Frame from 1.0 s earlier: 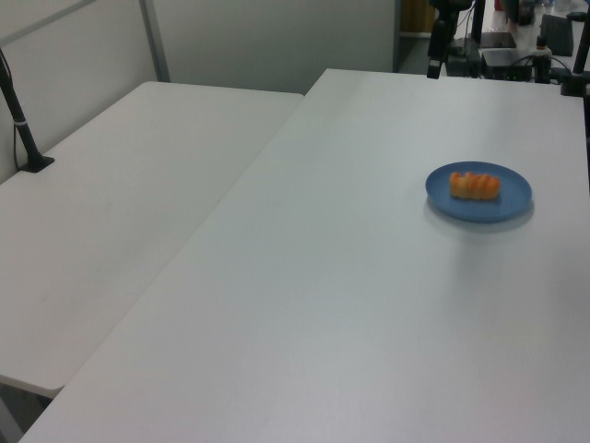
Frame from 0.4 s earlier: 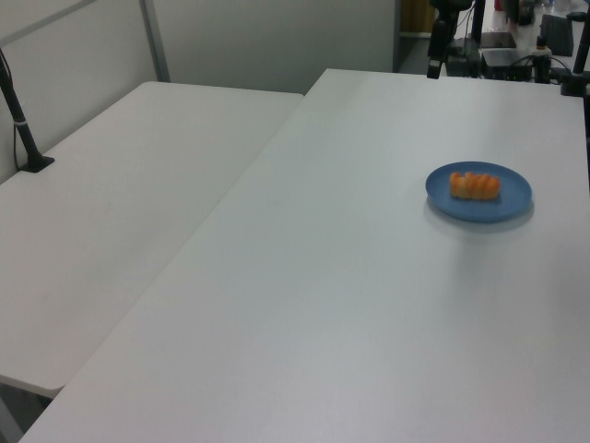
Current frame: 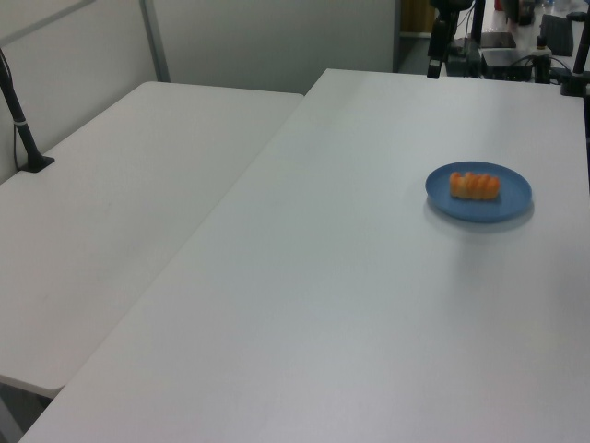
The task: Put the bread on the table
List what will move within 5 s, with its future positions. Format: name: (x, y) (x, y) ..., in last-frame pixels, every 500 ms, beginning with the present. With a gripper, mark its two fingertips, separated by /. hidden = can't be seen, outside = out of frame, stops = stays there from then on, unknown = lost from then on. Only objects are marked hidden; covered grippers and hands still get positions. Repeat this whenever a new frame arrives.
gripper: (441, 63)/(433, 78) (458, 70)/(451, 86) (483, 97)/(480, 113) (508, 135)/(510, 154) (492, 140)/(494, 160) (477, 155)/(478, 176) (476, 169)/(477, 190) (475, 183)/(476, 199) (476, 187)/(476, 195) (474, 180)/(474, 189) (474, 177)/(475, 186)

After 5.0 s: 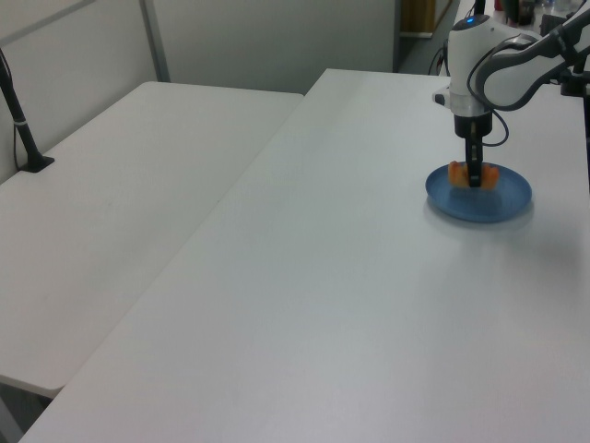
orange bread loaf: (474, 175) (461, 146) (436, 102) (415, 91) (399, 96) (388, 105) (384, 109) stops
gripper: (474, 177)/(474, 186) (462, 151)/(462, 159) (437, 101)/(435, 110) (415, 92)/(413, 101) (400, 98)/(397, 106) (389, 105)/(385, 114) (392, 98)/(383, 117) (388, 75)/(379, 96) (410, 56)/(402, 73) (448, 38)/(432, 49) (467, 27)/(450, 40)

